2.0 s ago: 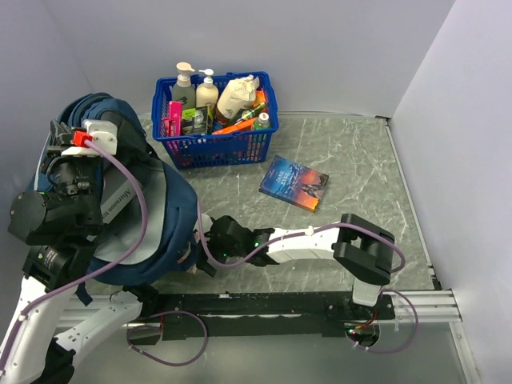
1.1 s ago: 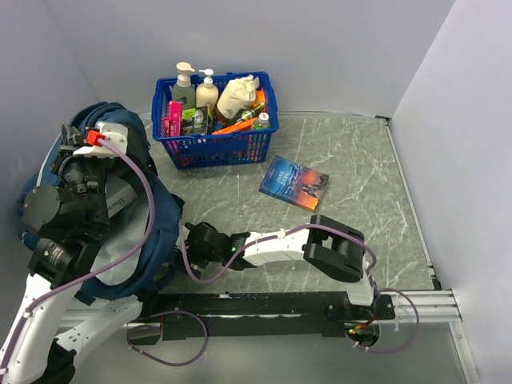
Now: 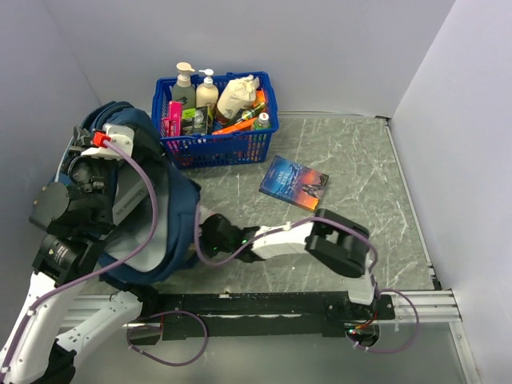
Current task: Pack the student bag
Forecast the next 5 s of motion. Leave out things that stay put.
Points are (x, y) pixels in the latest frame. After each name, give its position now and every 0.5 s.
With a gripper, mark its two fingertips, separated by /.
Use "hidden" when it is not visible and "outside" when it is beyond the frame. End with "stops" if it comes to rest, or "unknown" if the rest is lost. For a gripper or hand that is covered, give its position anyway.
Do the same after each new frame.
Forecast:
navy blue backpack: (124, 200) (153, 194) (173, 198) (178, 214) (180, 224) (179, 224) (179, 224) (178, 224) (177, 224) (174, 224) (172, 223)
floral Little Women book: hidden hidden (261, 222) (275, 228) (285, 230) (283, 226) (273, 226) (268, 226) (268, 226) (265, 227) (257, 228)
robot's left gripper: (83, 125)/(83, 125) (118, 133)/(118, 133) (119, 131)/(119, 131) (150, 163)/(150, 163) (166, 181)/(166, 181) (168, 182)/(168, 182) (169, 183)/(169, 183) (171, 185)/(171, 185) (173, 185)/(173, 185) (206, 208)/(206, 208) (220, 232)/(220, 232)
robot's right gripper: (202, 243)/(202, 243) (251, 236)/(251, 236) (281, 243)/(281, 243) (274, 240)/(300, 235) (271, 236)/(293, 229) (271, 229)/(275, 228) (270, 215)/(272, 214) (268, 174)/(270, 174) (274, 226)/(298, 224) (269, 226)/(290, 229) (262, 221)/(277, 229)

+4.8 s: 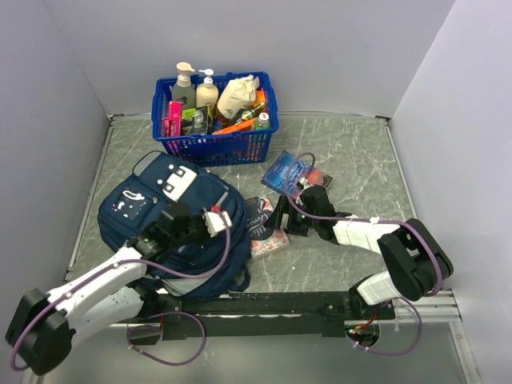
navy blue backpack: (174, 224) (168, 222) (167, 222) (167, 222) (178, 211) (187, 206) (189, 215) (186, 215) (198, 220) (208, 223) (209, 224)
floral Little Women book: (261, 227) (250, 228) (245, 223) (249, 224) (263, 212) (277, 194) (270, 193) (255, 219) (242, 223) (229, 225) (221, 218)
robot's left gripper: (220, 228)/(220, 228) (219, 233)/(219, 233) (218, 232)/(218, 232) (219, 231)/(219, 231) (214, 211)/(214, 211) (189, 171)/(189, 171) (187, 179)/(187, 179) (184, 176)/(184, 176) (191, 173)/(191, 173) (197, 179)/(197, 179) (201, 184)/(201, 184)
robot's right gripper: (264, 225)/(282, 230) (260, 218)/(268, 229) (248, 213)/(253, 220) (245, 224)/(255, 227) (261, 228)/(265, 228) (284, 205)/(289, 204) (275, 217)/(279, 217) (264, 228)/(267, 229) (256, 227)/(260, 227) (232, 226)/(234, 228) (219, 221)/(221, 225)

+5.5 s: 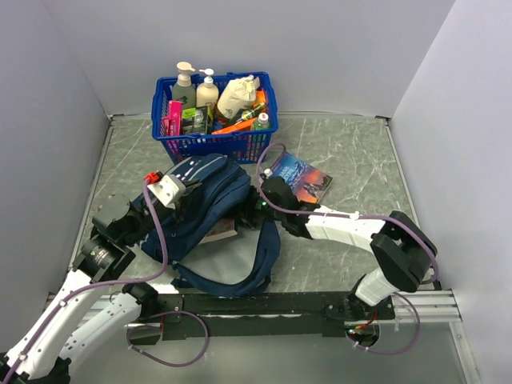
navy blue backpack: (210, 224) (208, 218) (208, 218) (208, 218) (208, 216) (210, 221) (208, 224) (206, 224) (204, 224) (203, 225) (200, 227)
floral Little Women book: (214, 212) (205, 205) (206, 206) (206, 206) hidden hidden hidden hidden hidden hidden hidden
robot's left gripper: (202, 182)/(202, 182) (200, 179)/(200, 179) (199, 177)/(199, 177) (199, 176)/(199, 176) (200, 170)/(200, 170) (200, 178)/(200, 178) (206, 188)/(206, 188) (204, 189)/(204, 189) (199, 186)/(199, 186) (195, 186)/(195, 186) (193, 189)/(193, 189)
robot's right gripper: (220, 214)/(224, 218) (196, 199)/(213, 212) (219, 214)/(224, 215) (224, 220)/(224, 220) (203, 218)/(203, 218) (230, 203)/(250, 203) (300, 153)/(321, 162) (308, 156)/(330, 163) (305, 167)/(323, 174) (304, 157)/(323, 164) (303, 170)/(318, 176)

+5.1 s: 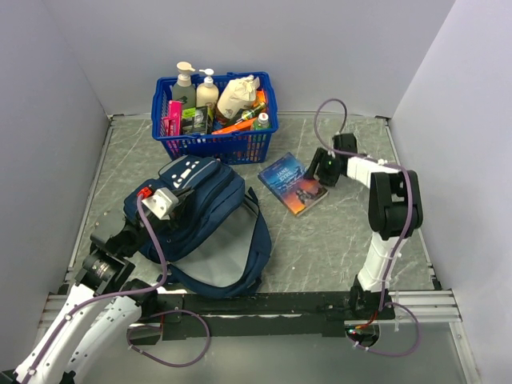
blue and orange Jane Eyre book: (293, 184) (283, 192) (277, 190) (270, 189) (268, 190) (266, 192) (265, 192) (264, 191) (262, 190) (262, 190) (280, 182)
robot's right gripper: (304, 177)/(317, 183) (293, 199)/(306, 206) (290, 193)/(299, 198) (277, 184)/(285, 190) (273, 185)/(281, 192) (273, 198)/(281, 205) (273, 200)/(278, 206) (271, 191)/(276, 199) (267, 187)/(272, 194) (270, 192)/(272, 193) (291, 175)/(293, 177)

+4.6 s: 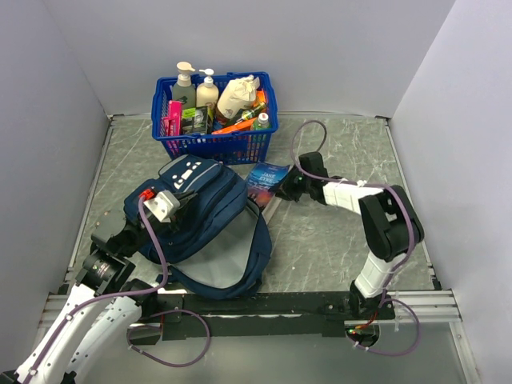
blue and orange Jane Eyre book: (262, 190) (281, 183) (283, 197) (260, 224) (237, 230) (220, 218) hidden hidden hidden hidden hidden
robot's left gripper: (197, 192)/(197, 192) (196, 192)/(196, 192) (196, 192)/(196, 192) (198, 190)/(198, 190) (200, 188)/(200, 188) (199, 186)/(199, 186) (200, 186)/(200, 186) (201, 186)/(201, 186) (213, 199)/(225, 224) (195, 194)/(207, 222) (170, 193)/(184, 216)
robot's right gripper: (271, 191)/(272, 192) (294, 175)/(296, 177) (296, 196)/(298, 198) (272, 231)/(273, 232) (244, 216)/(245, 218) (219, 195)/(221, 197) (189, 196)/(192, 198) (220, 204)/(235, 211) (263, 213)/(275, 215) (267, 253)/(285, 253) (266, 258)/(266, 258)

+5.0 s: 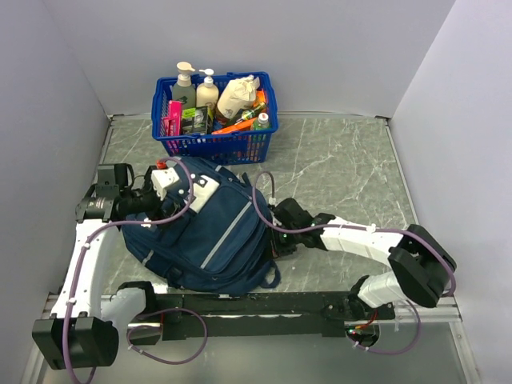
navy blue backpack: (200, 228) (219, 220) (223, 219) (224, 219) (223, 216) (225, 206) (228, 206) (228, 206) (228, 207) (230, 209) (232, 212)
robot's left gripper: (171, 193)/(185, 216) (187, 198)/(195, 225) (212, 226)/(214, 250) (223, 239)/(220, 261) (224, 239)/(224, 252) (228, 229)/(228, 229) (231, 222)/(231, 223) (230, 223)/(230, 223) (228, 224)/(228, 224) (218, 205)/(226, 222) (237, 246)/(238, 264)
robot's right gripper: (267, 256)/(267, 256) (284, 201)/(292, 201) (277, 232)/(299, 222) (272, 252)/(295, 242) (273, 253)/(296, 248) (269, 251)/(286, 244) (251, 265)/(266, 253) (244, 257)/(259, 246) (249, 246)/(249, 246) (258, 258)/(258, 258) (260, 260)/(260, 260)

